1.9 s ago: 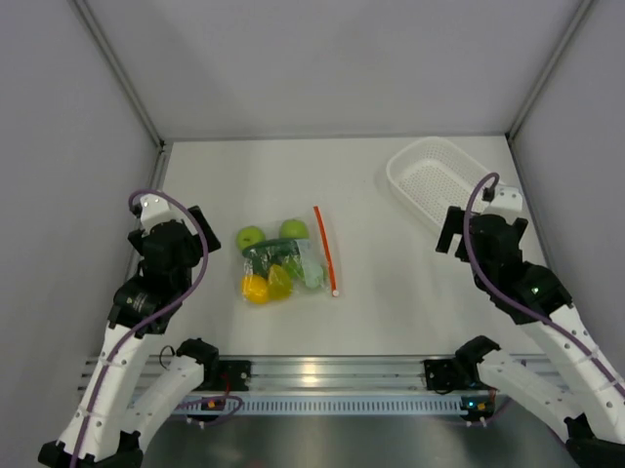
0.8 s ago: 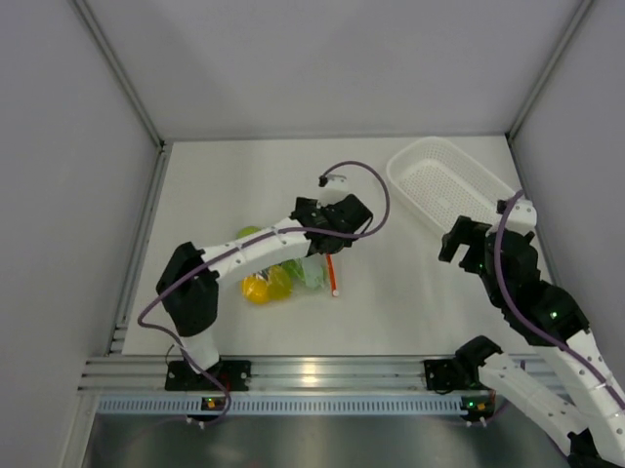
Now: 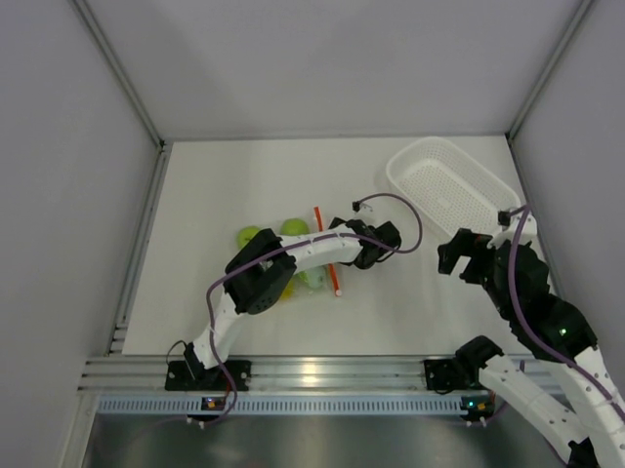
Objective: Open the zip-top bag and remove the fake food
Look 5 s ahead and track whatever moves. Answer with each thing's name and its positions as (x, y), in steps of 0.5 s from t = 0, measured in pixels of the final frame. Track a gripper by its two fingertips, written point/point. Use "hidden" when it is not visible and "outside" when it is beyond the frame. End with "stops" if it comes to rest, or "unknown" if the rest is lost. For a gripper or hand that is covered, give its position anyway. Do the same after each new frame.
clear zip-top bag with orange zipper: (288, 258) (290, 256) (293, 232) (321, 213) (315, 233) (313, 243) (314, 249) (321, 245) (323, 246) (324, 248) (327, 252)
round bumpy green fruit: (313, 275) (313, 273) (312, 247) (338, 227) (328, 247) (325, 259) (326, 266) (334, 260) (336, 264) (340, 263) (346, 266)
oblong ridged green fruit: (294, 265) (295, 264) (295, 248) (333, 217) (328, 235) (320, 253) (316, 265) (328, 256) (329, 260) (332, 260) (336, 261)
green apple: (294, 232) (294, 231) hidden hidden (314, 214) hidden hidden hidden hidden (318, 245) (316, 245)
dark green cucumber: hidden hidden hidden (340, 206) (328, 223) hidden hidden hidden hidden (320, 257) (323, 258)
round yellow-orange fruit: hidden hidden (273, 272) (351, 237) (350, 247) (333, 269) (323, 286) (339, 278) (340, 281) (345, 281) (352, 282)
ridged yellow fruit: (280, 282) (283, 281) (287, 261) (343, 234) (335, 250) (320, 265) (310, 277) (324, 272) (325, 273) (328, 274) (332, 277)
robot's left gripper: (317, 246)/(330, 252) (322, 246)/(322, 246) (309, 207)/(309, 207) (300, 194)/(300, 194) (289, 233)/(289, 233) (303, 221)/(303, 221) (307, 217)/(307, 217) (310, 219)/(310, 219) (313, 219)/(313, 219) (294, 228)/(311, 198) (294, 199)/(330, 211)
robot's right gripper: (441, 246)/(480, 251) (436, 248)/(475, 253) (420, 248)/(457, 249) (374, 260)/(398, 242) (353, 276)/(373, 253) (343, 266)/(356, 246) (342, 270)/(357, 248) (341, 266)/(355, 248) (343, 252)/(345, 250) (346, 244)/(347, 242) (356, 253)/(357, 251)

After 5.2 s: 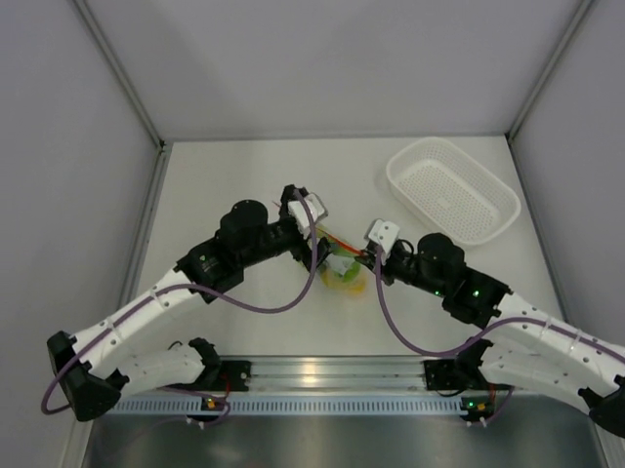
clear zip-top bag with orange zipper: (328, 254) (332, 259) (334, 261) (337, 264) (341, 270) (343, 272) (344, 274) (345, 276) (348, 276) (365, 266) (377, 253)
round bumpy green fruit: (349, 269) (353, 269) (355, 265) (363, 260) (366, 273) (369, 274) (368, 275) (363, 279) (361, 280) (377, 272) (392, 263)
oblong ridged green fruit: (338, 263) (339, 266) (341, 264) (346, 262) (351, 269) (355, 271) (354, 271) (352, 275) (353, 278) (366, 270) (380, 261)
green apple: (314, 246) (309, 253) (308, 253) (308, 253) (312, 262) (314, 265) (315, 265) (318, 263) (320, 261) (333, 254) (345, 247)
green apple: hidden (312, 264) (312, 266) (312, 273) (317, 280) (322, 282) (324, 286) (324, 291) (326, 290) (339, 282) (350, 274)
dark green cucumber: (325, 258) (325, 265) (326, 266) (331, 271) (337, 279) (341, 282) (341, 284) (339, 287) (341, 289) (354, 279) (368, 270)
round yellow-orange fruit: (353, 283) (356, 284) (359, 284) (369, 285) (378, 293) (383, 294) (384, 297) (384, 302) (386, 303) (401, 291) (414, 279)
ridged yellow fruit: (334, 279) (337, 280) (341, 280) (352, 281) (358, 290) (362, 292) (364, 293) (365, 296) (368, 296) (383, 286) (397, 276)
robot's left gripper: (317, 210)/(339, 243) (350, 229)/(350, 259) (351, 246)/(351, 246) (355, 243)/(355, 243) (357, 249)/(357, 249) (356, 248)/(356, 248) (358, 238)/(356, 254) (375, 238)/(373, 250) (376, 246)/(376, 247) (360, 232)/(360, 233) (321, 219)/(321, 220)
robot's right gripper: (356, 255)/(357, 253) (359, 256)/(360, 254) (360, 255)/(361, 252) (362, 259)/(374, 243) (366, 248)/(373, 239) (366, 247)/(366, 247) (365, 245)/(365, 244) (364, 248)/(364, 247) (367, 247)/(367, 247) (383, 237)/(384, 236) (417, 223)/(417, 223)

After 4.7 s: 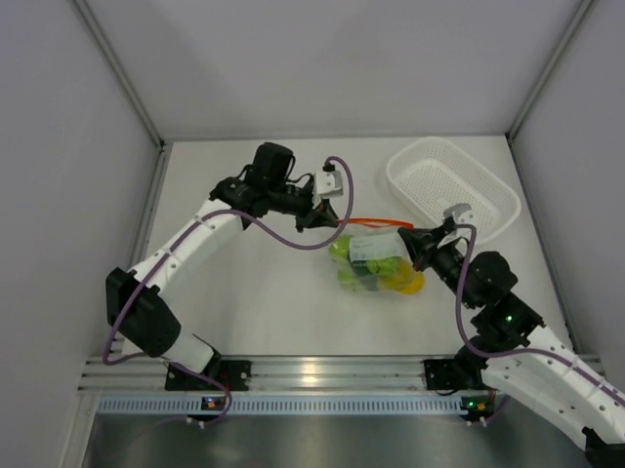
clear zip-top bag with orange zipper: (376, 256) (378, 250) (376, 254) (374, 258) (371, 261) (369, 261) (363, 258) (334, 240) (308, 241) (307, 244) (311, 245)
round bumpy green fruit: (388, 264) (395, 261) (388, 265) (381, 269) (374, 272) (372, 273) (367, 270) (344, 246) (318, 235) (319, 233) (327, 236)
oblong ridged green fruit: (376, 262) (384, 259) (377, 262) (370, 265) (363, 267) (361, 268) (356, 264) (333, 235) hidden hidden hidden
green apple: (342, 249) (349, 245) (346, 245) (344, 246) (341, 247) (338, 248) (332, 248) (311, 246) (291, 253) (299, 259) (307, 258)
green apple: (349, 276) (352, 273) (351, 272) (350, 272) (349, 271) (346, 270) (340, 268) (307, 259) (276, 260) (279, 269) (287, 272)
dark green cucumber: (364, 271) (372, 268) (367, 270) (363, 272) (358, 273) (356, 272) (350, 269) (327, 256) (304, 250) (306, 249) (314, 249)
round yellow-orange fruit: (411, 281) (416, 277) (413, 280) (410, 283) (405, 286) (402, 285) (395, 279) (359, 240) hidden hidden hidden
ridged yellow fruit: (394, 278) (399, 275) (396, 277) (393, 279) (389, 280) (387, 280) (381, 276) (351, 249) hidden hidden hidden
robot's left gripper: (337, 222)/(337, 223) (314, 217)/(314, 218) (310, 214)/(313, 222) (332, 215)/(332, 224) (338, 223)/(337, 232) (341, 227)/(341, 236) (341, 230)/(341, 230) (324, 204)/(324, 204) (305, 208)/(305, 208) (322, 220)/(322, 220) (315, 211)/(315, 211)
robot's right gripper: (401, 226)/(402, 226) (416, 224)/(416, 223) (402, 229)/(402, 228) (384, 238)/(384, 238) (379, 239)/(380, 239) (376, 241)/(377, 240) (376, 240)/(376, 240) (371, 216)/(374, 214) (361, 200)/(378, 197) (334, 234)/(345, 235) (333, 247)/(343, 250)

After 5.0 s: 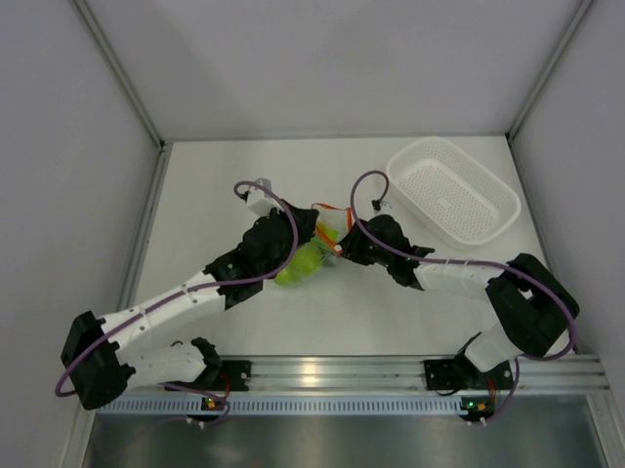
clear zip-top bag with orange zipper: (311, 245) (314, 245) (324, 247) (326, 247) (325, 248) (322, 249) (316, 249) (312, 249) stops
round bumpy green fruit: (327, 236) (333, 240) (340, 240) (342, 243) (342, 244) hidden hidden (337, 236) (350, 232) hidden (448, 212)
green apple: (308, 258) (313, 262) (322, 261) (318, 264) (318, 265) (316, 267) (312, 269) (308, 268) (304, 266) (299, 265) (296, 267)
green apple: (287, 272) (290, 273) (296, 274) (294, 274) (293, 274) (291, 275) (286, 276) (281, 274) (278, 273) (273, 272) (269, 272)
robot's left gripper: (315, 211)/(315, 211) (323, 217)/(323, 217) (325, 218)/(325, 218) (330, 219)/(330, 219) (336, 221)/(336, 221) (336, 223)/(336, 223) (335, 230)/(335, 230) (327, 230)/(327, 230) (320, 226)/(320, 226) (316, 225)/(316, 225) (315, 229)/(315, 229)
robot's right gripper: (335, 247)/(343, 250) (350, 247)/(352, 248) (380, 247)/(383, 248) (360, 222)/(372, 220) (336, 231)/(353, 224) (332, 250)/(351, 238) (321, 251)/(339, 239) (325, 247)/(341, 237) (335, 235)/(353, 224) (401, 201)/(424, 199) (441, 205)/(462, 206)

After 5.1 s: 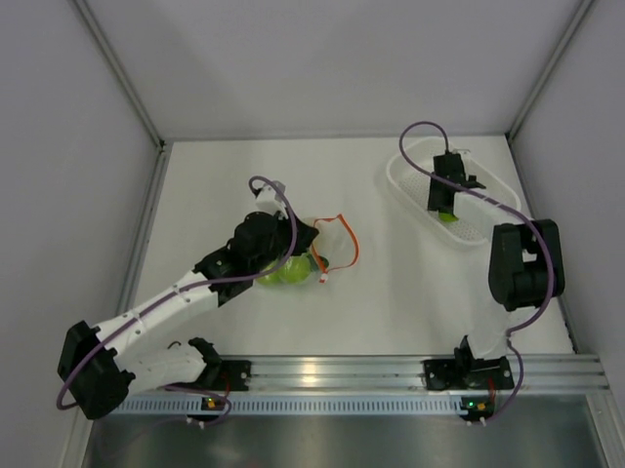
round bumpy green fruit: (448, 212) (453, 220) hidden (457, 225) stops
oblong ridged green fruit: hidden hidden (312, 246) (314, 247) hidden hidden hidden (323, 234) hidden hidden hidden
green apple: (295, 268) (296, 268) (302, 269) stops
green apple: (269, 272) (268, 272) (274, 274) (282, 277) (280, 277) (276, 275) stops
robot's right gripper: (441, 207)/(462, 208) (427, 188)/(460, 195) (354, 222)/(369, 220) (319, 239)/(335, 237) (300, 244)/(321, 242) (293, 243)/(308, 242) (303, 240)/(319, 238) (332, 248)/(349, 244) (392, 221)/(412, 222) (427, 178)/(447, 184) (428, 186)/(458, 193)

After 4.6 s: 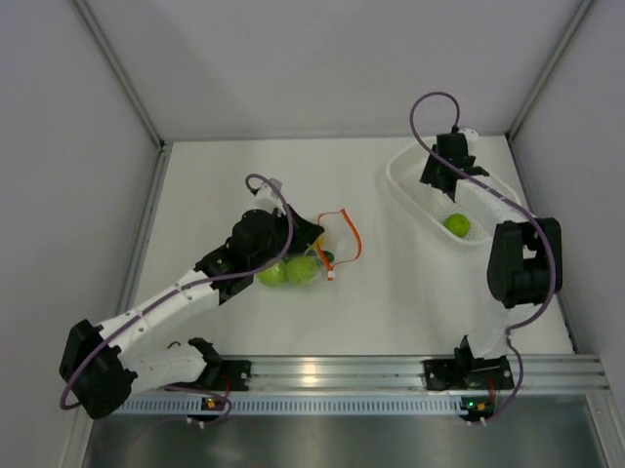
clear zip-top bag with orange zipper: (309, 249) (309, 249) (310, 250) (308, 251) (304, 252) (303, 253) (295, 251) (298, 253) (302, 254) (304, 253) (308, 256)
green apple: (302, 270) (305, 271) (308, 272) (305, 272) (295, 271) (296, 271) (298, 266) (302, 262) (310, 257) (374, 228) (422, 198)
green apple: (271, 273) (276, 274) (280, 275) (279, 273) (276, 268) (283, 270) (284, 272) hidden hidden hidden hidden
dark green cucumber: (308, 253) (306, 253) (305, 254) (301, 253) (295, 248) (293, 245) (285, 244) (289, 247) (295, 251) (298, 252) (303, 259)
round yellow-orange fruit: hidden hidden hidden hidden (305, 229) (304, 227) (293, 221) (295, 225) (299, 228) (299, 226) (301, 232)
robot's left gripper: (322, 229)/(322, 229) (324, 225)/(324, 225) (324, 224)/(324, 224) (327, 226)/(327, 226) (313, 231)/(313, 231) (306, 236)/(306, 236) (292, 245)/(292, 245) (288, 244)/(288, 244) (290, 246)/(290, 246) (295, 238)/(295, 238) (307, 234)/(307, 234)
robot's right gripper: (431, 178)/(450, 184) (426, 181)/(453, 188) (348, 226)/(367, 224) (308, 256)/(327, 252) (296, 263)/(319, 261) (291, 259)/(315, 263) (274, 270)/(298, 272) (282, 270)/(304, 272) (301, 258)/(325, 258) (352, 237)/(379, 236) (441, 192)/(469, 204)

